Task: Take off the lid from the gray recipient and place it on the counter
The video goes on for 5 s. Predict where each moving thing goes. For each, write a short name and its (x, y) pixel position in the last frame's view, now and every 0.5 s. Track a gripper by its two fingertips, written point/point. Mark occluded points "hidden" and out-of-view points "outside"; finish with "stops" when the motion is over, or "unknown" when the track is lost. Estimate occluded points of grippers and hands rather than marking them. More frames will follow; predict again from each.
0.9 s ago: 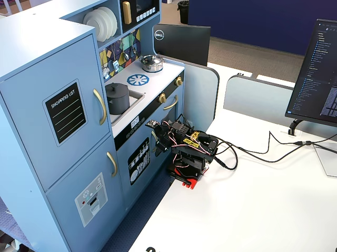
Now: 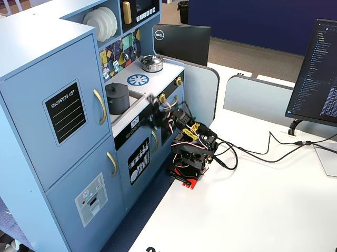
gray pot lid: (116, 90) (116, 90) (116, 90) (116, 90) (116, 89) (121, 77) (147, 70) (149, 78) (150, 84) (150, 86) (148, 87)
black robot gripper: (143, 125)/(146, 124) (126, 101)/(133, 96) (116, 94)/(125, 87) (113, 92)/(119, 86) (110, 90)/(113, 86) (115, 77)/(118, 74) (142, 67)/(145, 65) (145, 76)/(148, 75) (146, 82)/(149, 81) (145, 84)/(150, 83) (142, 84)/(154, 81)

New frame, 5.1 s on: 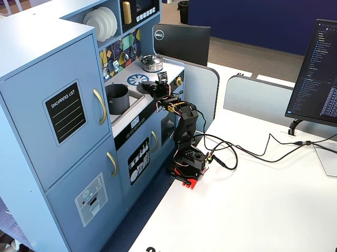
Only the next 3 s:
black robot gripper: (141, 83)/(154, 81) (138, 77)/(151, 75) (144, 97)/(150, 94) (149, 142)/(151, 140) (155, 155)/(156, 154) stops

